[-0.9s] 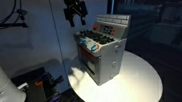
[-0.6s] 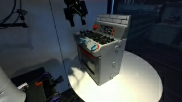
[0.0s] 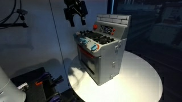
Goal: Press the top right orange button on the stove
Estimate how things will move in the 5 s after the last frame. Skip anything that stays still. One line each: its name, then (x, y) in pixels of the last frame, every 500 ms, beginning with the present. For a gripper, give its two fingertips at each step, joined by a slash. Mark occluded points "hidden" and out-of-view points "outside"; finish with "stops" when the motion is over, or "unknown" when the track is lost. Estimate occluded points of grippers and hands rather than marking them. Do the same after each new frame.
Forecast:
black robot gripper: (73, 26)/(84, 24) (76, 26)/(87, 24) (85, 23)/(96, 21) (93, 25)/(103, 25) (98, 26)/(107, 27) (100, 28)/(108, 28) (101, 28)/(110, 29) (105, 29)/(114, 31) (108, 29)/(117, 31) (110, 30)/(119, 32) (111, 30)/(120, 32)

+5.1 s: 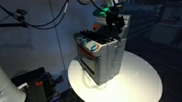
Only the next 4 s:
black robot gripper: (111, 30)/(120, 33) (111, 30)/(121, 33) (112, 30)/(121, 33) (112, 30)/(121, 33) (113, 30)/(122, 33) (113, 30)/(122, 33) (110, 30)/(120, 33) (107, 29)/(116, 32) (103, 28)/(112, 31)

